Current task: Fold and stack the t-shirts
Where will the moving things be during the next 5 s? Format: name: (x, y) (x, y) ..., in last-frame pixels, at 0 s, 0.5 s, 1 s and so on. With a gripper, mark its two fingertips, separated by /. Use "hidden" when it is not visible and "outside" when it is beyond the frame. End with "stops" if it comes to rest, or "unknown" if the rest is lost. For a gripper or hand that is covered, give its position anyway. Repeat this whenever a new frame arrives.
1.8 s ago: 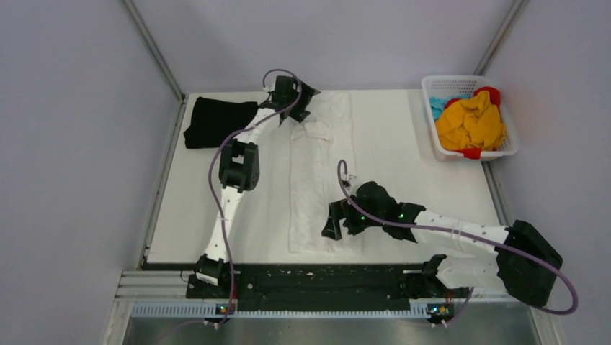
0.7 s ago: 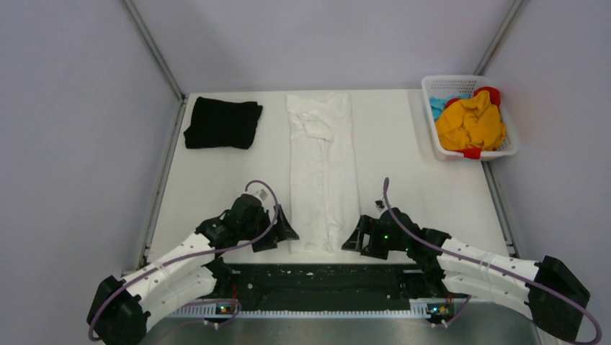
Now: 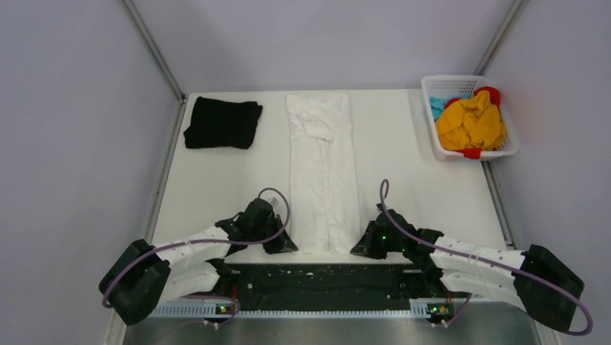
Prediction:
white t-shirt: (323, 172) (321, 184) (320, 167) (320, 157) (320, 152) (320, 152) (320, 152) (320, 152) (320, 152) (318, 170) (316, 187)
robot's left gripper: (297, 249)/(297, 249) (299, 253)/(299, 253) (300, 209)/(300, 209) (296, 169)/(296, 169) (294, 160)/(294, 160) (285, 163)/(303, 152) (273, 195)/(294, 183) (286, 206)/(299, 199) (294, 200)/(297, 198) (289, 212)/(289, 212) (276, 223)/(276, 223)
robot's right gripper: (352, 251)/(353, 252) (348, 264)/(349, 264) (343, 216)/(344, 216) (344, 174)/(344, 174) (341, 161)/(341, 161) (331, 154)/(348, 159) (343, 180)/(364, 187) (344, 198)/(360, 205) (344, 195)/(355, 200) (346, 214)/(347, 214) (343, 238)/(344, 238)

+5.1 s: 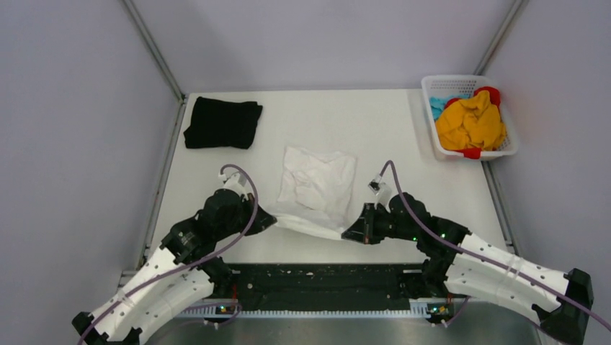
white t-shirt: (315, 192) (318, 183) (315, 183) (313, 181) (313, 181) (313, 181) (324, 182) (296, 166) (264, 140) (249, 126) (239, 120)
robot's left gripper: (274, 219)/(274, 219) (282, 175)/(282, 175) (286, 156)/(286, 156) (276, 155)/(298, 146) (275, 159)/(297, 152) (280, 173)/(298, 166) (301, 173)/(303, 173) (272, 152)/(273, 152) (241, 116)/(242, 116) (236, 97)/(237, 97) (231, 86)/(232, 86)
robot's right gripper: (343, 235)/(343, 235) (356, 191)/(356, 191) (352, 175)/(353, 175) (343, 158)/(363, 166) (334, 163)/(353, 168) (356, 170)/(377, 174) (368, 176)/(391, 180) (375, 175)/(400, 181) (381, 175)/(407, 182) (384, 174)/(410, 181) (387, 174)/(413, 181)

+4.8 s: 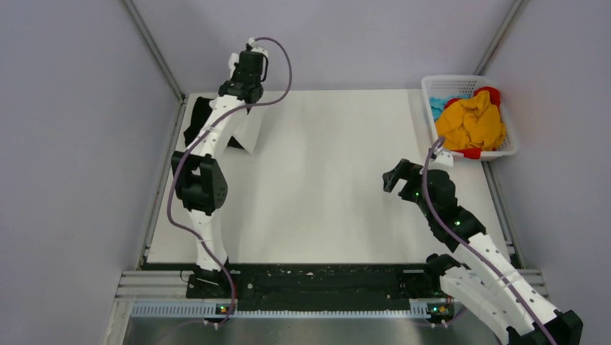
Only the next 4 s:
white t-shirt: (243, 120) (233, 121) (230, 122) (235, 112) (235, 108) (231, 112) (224, 114) (219, 113) (219, 113)
robot's left gripper: (233, 89)/(234, 89) (219, 90)/(220, 90) (213, 101)/(213, 101) (227, 82)/(227, 82) (230, 78)/(230, 78) (224, 91)/(225, 91) (193, 97)/(217, 96) (199, 95)/(223, 84) (249, 196)/(273, 189)
robot's right gripper: (385, 174)/(411, 181) (392, 172)/(418, 181) (394, 172)/(421, 181) (394, 172)/(421, 181) (394, 172)/(421, 181) (394, 173)/(422, 182) (393, 175)/(420, 184) (390, 178)/(417, 185) (388, 195)/(414, 203)

